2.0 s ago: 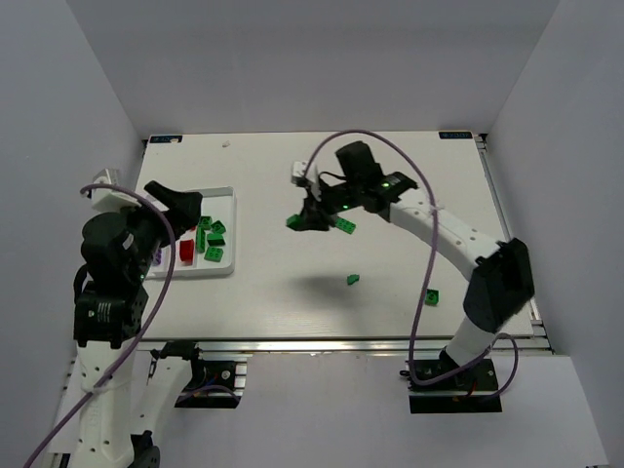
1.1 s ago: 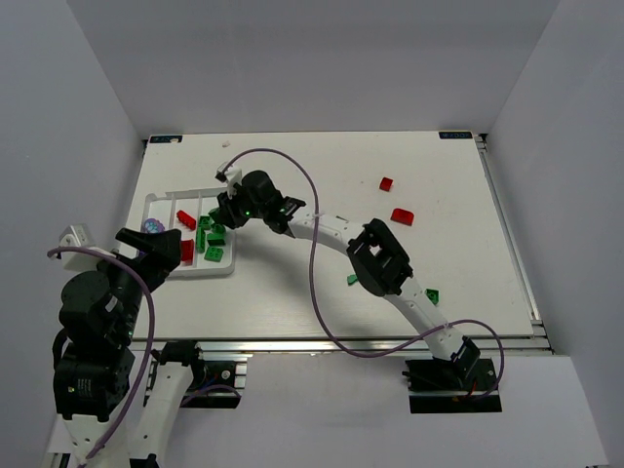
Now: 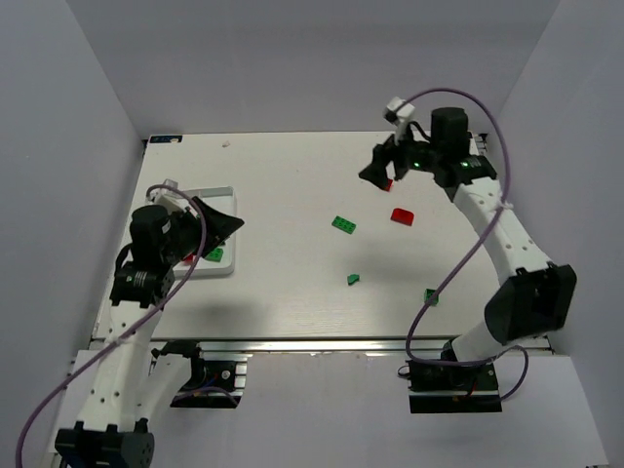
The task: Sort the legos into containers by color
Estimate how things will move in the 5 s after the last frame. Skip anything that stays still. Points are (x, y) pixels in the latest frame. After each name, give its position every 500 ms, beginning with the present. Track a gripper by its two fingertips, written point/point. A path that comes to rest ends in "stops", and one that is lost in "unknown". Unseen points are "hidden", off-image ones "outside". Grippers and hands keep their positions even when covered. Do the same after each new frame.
flat green lego plate: (344, 225) (344, 225) (344, 225) (344, 225) (344, 225) (344, 225) (334, 235) (329, 240) (328, 241) (324, 244) (296, 228)
robot's left gripper: (230, 233)/(243, 221) (285, 244)/(310, 231) (318, 241)/(342, 223) (328, 242)/(348, 222) (332, 237)/(350, 216) (331, 237)/(345, 222) (319, 246)/(333, 234) (310, 249)/(328, 235) (312, 247)/(328, 235) (314, 248)/(322, 242) (265, 216)/(274, 209)
robot's right gripper: (358, 174)/(375, 155) (408, 248)/(426, 227) (416, 264)/(437, 246) (420, 261)/(442, 244) (418, 267)/(441, 253) (416, 263)/(439, 250) (414, 262)/(438, 249) (414, 263)/(436, 249) (413, 266)/(435, 253) (413, 267)/(435, 254) (417, 264)/(421, 261)

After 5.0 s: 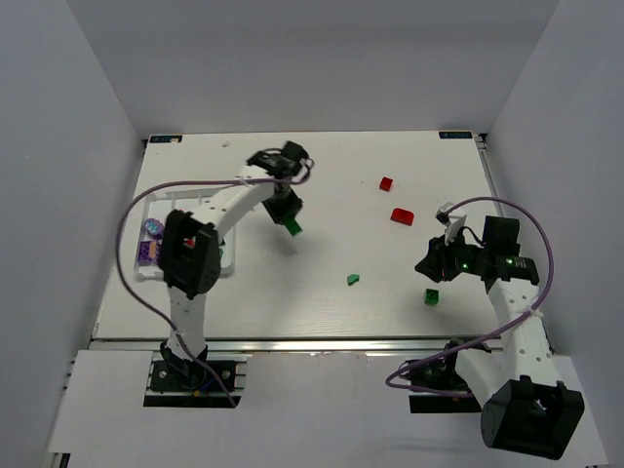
flat green lego plate: (292, 225) (221, 215) (221, 214) (221, 214) hidden (221, 214) (221, 214) (221, 214) (221, 214) (221, 214) hidden
square green lego brick: (432, 296) (432, 296) (432, 296) (432, 296) (432, 296) (432, 296) (434, 296) (406, 267) (289, 236) (224, 238) (214, 248)
robot's left gripper: (281, 222)/(291, 217) (206, 213)/(217, 210) (197, 211)/(225, 206) (201, 199)/(231, 186) (202, 230)/(228, 212) (200, 235)/(224, 215) (198, 235)/(221, 216) (193, 219)/(216, 200) (175, 220)/(194, 200) (172, 238)/(188, 215) (169, 245)/(184, 223)
robot's right gripper: (416, 266)/(423, 261) (415, 261)/(422, 257) (411, 269)/(427, 256) (430, 269)/(451, 252) (422, 297)/(447, 289) (420, 301)/(443, 296) (426, 297)/(438, 294) (389, 260)/(397, 255) (265, 232)/(267, 224) (211, 237)/(215, 230) (203, 241)/(212, 229)

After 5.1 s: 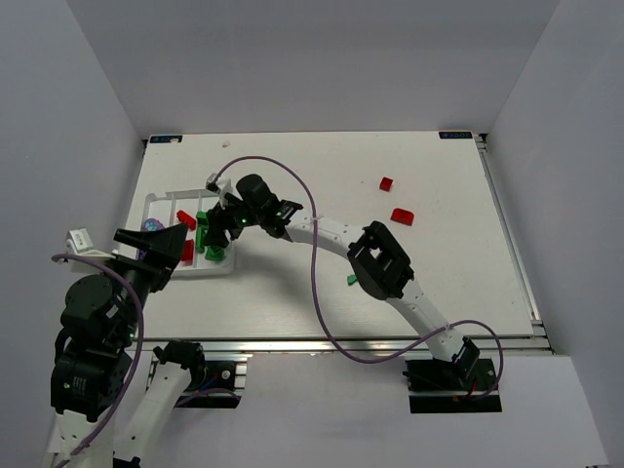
small green lego wedge: (353, 280) (353, 280) (353, 280) (353, 280) hidden (353, 280) (353, 280) (353, 280) hidden hidden (224, 233)
robot's left gripper: (169, 245)/(184, 223) (197, 236)/(204, 226) (248, 247)/(264, 234) (317, 268)/(340, 274) (349, 267)/(367, 282) (348, 270)/(363, 285) (350, 274)/(358, 282) (346, 272)/(351, 276) (256, 223)/(263, 223) (212, 233)/(218, 232) (203, 223)/(226, 219)
robot's right gripper: (203, 242)/(212, 229) (226, 231)/(235, 212) (347, 192)/(358, 177) (408, 213)/(410, 211) (424, 218)/(428, 215) (426, 219)/(429, 216) (425, 223)/(429, 220) (424, 227)/(429, 223) (423, 232)/(426, 230) (414, 240)/(418, 236) (414, 243)/(422, 235)

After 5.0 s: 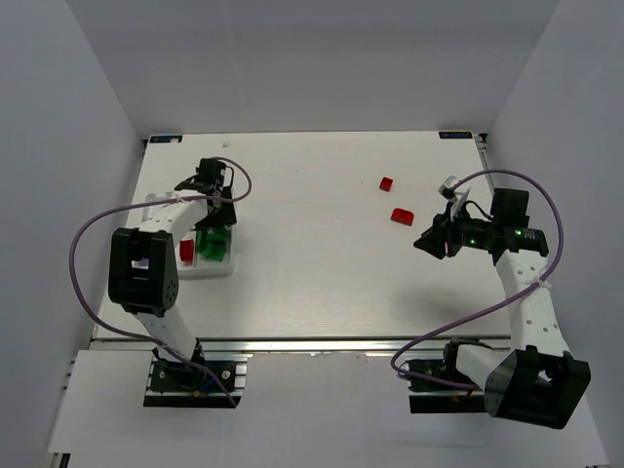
rounded red lego brick: (403, 216) (403, 216) (403, 216) (403, 216) (403, 216) (366, 218) (299, 220) (231, 221) (198, 225) hidden hidden
robot's left gripper: (204, 228)/(226, 225) (204, 210)/(230, 201) (204, 232)/(229, 219) (200, 230)/(225, 216) (196, 224)/(222, 209) (193, 208)/(219, 192) (189, 193)/(213, 176) (179, 193)/(200, 177) (175, 205)/(194, 188) (177, 210)/(195, 192) (178, 213)/(195, 193)
robot's right gripper: (414, 242)/(421, 235) (411, 236)/(428, 225) (400, 209)/(415, 191) (397, 223)/(406, 205) (402, 222)/(406, 212) (396, 219)/(399, 212) (330, 205)/(331, 195) (224, 223)/(226, 214) (173, 227)/(178, 219) (174, 226)/(180, 218) (175, 225)/(183, 215)

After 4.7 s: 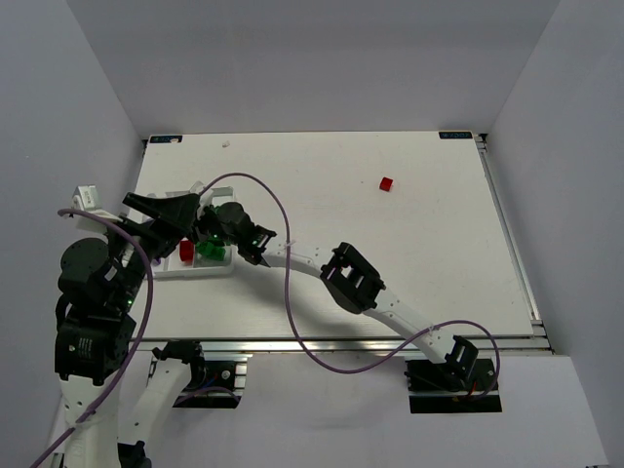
robot's left gripper: (178, 211)/(196, 192) (178, 213)/(195, 193) (186, 205)/(195, 196) (216, 193)/(226, 182) (240, 209)/(252, 195) (265, 212)/(280, 199) (265, 211)/(281, 198) (263, 214)/(279, 200) (263, 214)/(279, 200) (260, 214)/(276, 200) (256, 213)/(273, 199)
robot's right gripper: (175, 226)/(182, 218) (175, 226)/(184, 214) (179, 233)/(192, 213) (269, 156)/(278, 140) (392, 177)/(410, 170) (413, 182)/(434, 180) (398, 177)/(417, 169) (371, 187)/(385, 170) (374, 190)/(387, 173) (376, 191)/(386, 180) (376, 196)/(382, 189)

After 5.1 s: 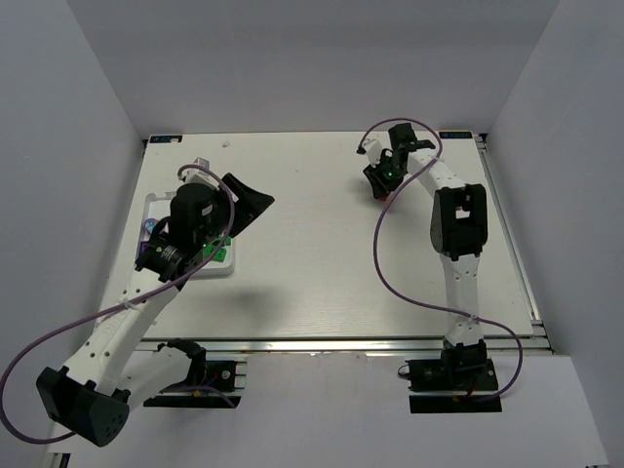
robot's left gripper: (255, 212)/(272, 198) (234, 194)/(250, 183) (222, 188)/(236, 178) (203, 200)/(217, 190) (204, 206)/(218, 194) (197, 210)/(211, 197) (196, 209)/(210, 196) (196, 211)/(212, 197) (206, 207)/(226, 193) (264, 214)/(286, 203) (308, 221)/(333, 216)
robot's right gripper: (375, 197)/(381, 190) (315, 198)/(317, 190) (204, 228)/(206, 222) (163, 225)/(168, 217) (167, 230)/(174, 223) (171, 231)/(179, 225) (169, 230)/(179, 221) (172, 239)/(189, 221) (261, 169)/(282, 148) (398, 184)/(423, 169) (438, 190)/(471, 179)

